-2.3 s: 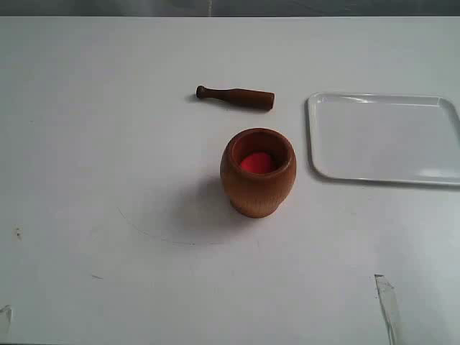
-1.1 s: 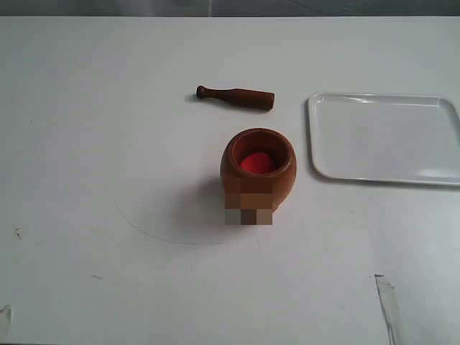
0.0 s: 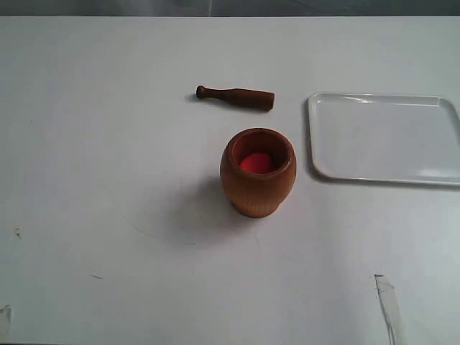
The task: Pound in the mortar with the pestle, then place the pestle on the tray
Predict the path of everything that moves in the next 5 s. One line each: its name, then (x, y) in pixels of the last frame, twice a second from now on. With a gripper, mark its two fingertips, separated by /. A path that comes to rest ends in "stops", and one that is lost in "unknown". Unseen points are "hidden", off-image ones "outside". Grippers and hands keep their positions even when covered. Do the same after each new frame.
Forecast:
brown wooden pestle: (238, 98) (238, 98) (238, 98) (238, 98) (238, 98) (238, 73) (252, 26) (306, 17) (303, 57) (261, 100) (253, 113)
robot's right gripper: outside (240, 17)/(240, 17) (215, 81)/(215, 80) (211, 100)/(224, 78) (213, 106)/(224, 86) (216, 99)/(221, 90) (214, 13)/(223, 3) (268, 12)/(280, 0) outside (232, 78)/(247, 68) (234, 114)/(247, 106)

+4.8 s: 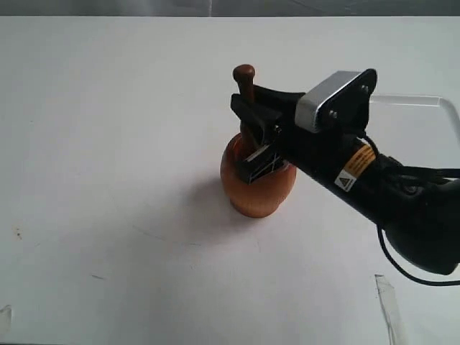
brown wooden pestle: (249, 119) (259, 104) (275, 63) (246, 109) (251, 52) (245, 116) (255, 68) (244, 123) (298, 56) (377, 58) (373, 120)
robot's right gripper: (234, 101)/(248, 92) (242, 76)/(258, 68) (252, 37)/(270, 27) (222, 100)/(236, 92) (230, 6)/outside (224, 115)/(237, 105) (243, 9)/outside (226, 109)/(240, 100) (241, 34)/(259, 22) (391, 27)/(412, 20) (338, 105)/(351, 99)

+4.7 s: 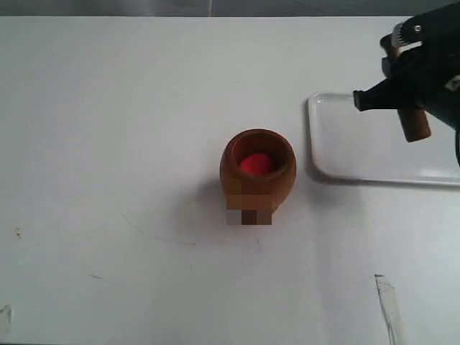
brown wooden pestle: (405, 91) (352, 139) (350, 142) stops
robot's right gripper: (383, 66)/(401, 60) (329, 125)/(342, 120) (322, 123)/(349, 113) outside outside outside outside outside outside outside outside

